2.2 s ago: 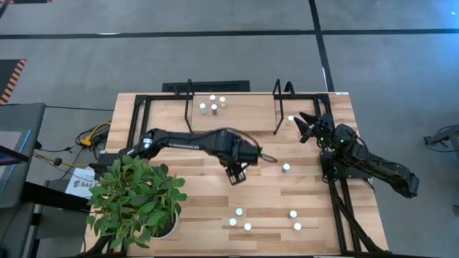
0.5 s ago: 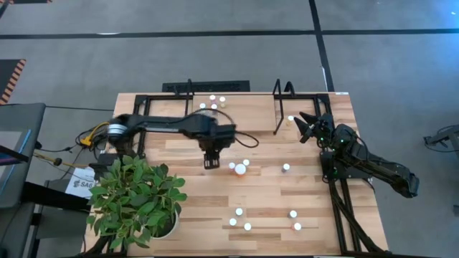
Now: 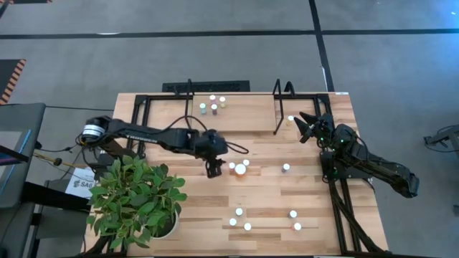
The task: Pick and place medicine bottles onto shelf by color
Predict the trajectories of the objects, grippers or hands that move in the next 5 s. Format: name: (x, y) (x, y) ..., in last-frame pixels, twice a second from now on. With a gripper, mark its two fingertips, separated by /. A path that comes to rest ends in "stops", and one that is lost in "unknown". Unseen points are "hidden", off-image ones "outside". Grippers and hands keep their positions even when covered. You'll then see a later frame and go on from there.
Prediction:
robot's left gripper: (225, 154)/(226, 162) (232, 165)/(232, 173) (233, 162)/(233, 171) (232, 158)/(234, 170) (231, 159)/(232, 171) (232, 161)/(233, 173) (233, 160)/(233, 172) (233, 160)/(234, 167) (231, 156)/(232, 162) (234, 159)/(235, 165) (232, 157)/(234, 167)

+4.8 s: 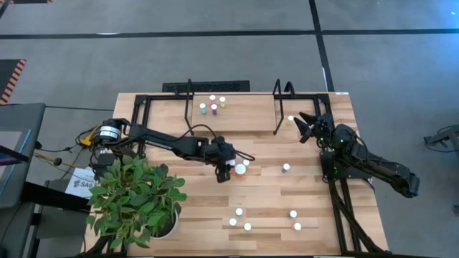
pink medicine bottle: (232, 165) (232, 166) (232, 165) (232, 164) (230, 158) (222, 140) hidden hidden hidden hidden hidden
robot's left gripper: (233, 159)/(234, 166) (231, 157)/(233, 168) (232, 157)/(234, 169) (233, 159)/(234, 166) (232, 155)/(233, 160) (217, 133)/(219, 138) (207, 120)/(210, 123) (212, 119)/(216, 122) (204, 121)/(209, 123) (199, 123)/(204, 125) (199, 122)/(204, 123)

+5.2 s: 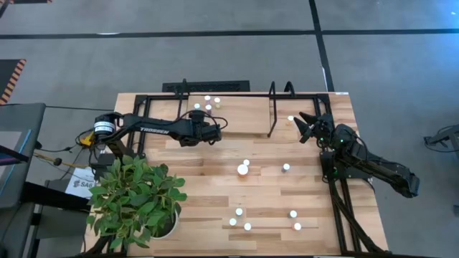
robot's left gripper: (198, 121)/(203, 122) (198, 120)/(202, 121) (199, 120)/(204, 121) (200, 122)/(205, 123) (201, 123)/(205, 124) stops

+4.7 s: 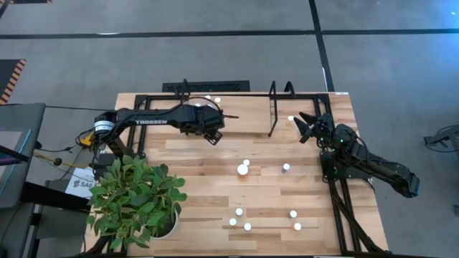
robot's left gripper: (201, 122)/(210, 129) (200, 119)/(206, 127) (200, 118)/(206, 127) (200, 118)/(206, 126) (201, 120)/(207, 128) (201, 119)/(206, 127) (201, 119)/(205, 123) (200, 117)/(204, 121) (199, 114)/(203, 118) (201, 115)/(205, 120) (195, 116)/(202, 123)

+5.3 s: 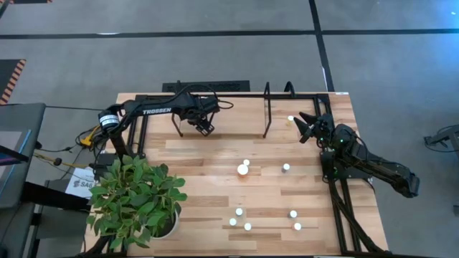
robot's left gripper: (194, 117)/(200, 123) (194, 119)/(198, 123) (193, 117)/(197, 120) (196, 114)/(199, 118) (197, 114)/(200, 117) (195, 113)/(201, 119) (197, 109)/(203, 116) (206, 115)/(213, 120) (217, 144)/(222, 152) (216, 178)/(218, 190) (231, 186)/(231, 198)

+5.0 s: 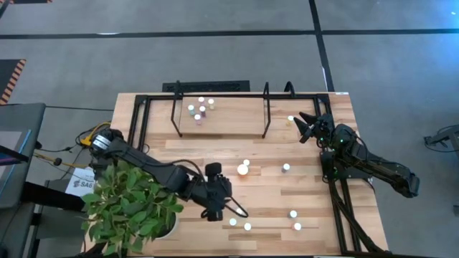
large orange medicine bottle: (242, 171) (242, 171) (242, 171) (242, 171) (242, 171) (242, 171) (242, 171) (242, 170) (242, 169) (240, 162) (239, 156)
robot's left gripper: (231, 186)/(231, 198) (238, 178)/(239, 188) (242, 163)/(244, 175) (243, 162)/(248, 178) (241, 159)/(248, 174) (238, 160)/(248, 175) (237, 160)/(246, 176) (239, 162)/(245, 173) (240, 164)/(244, 170) (239, 161)/(243, 168) (236, 141)/(241, 147)

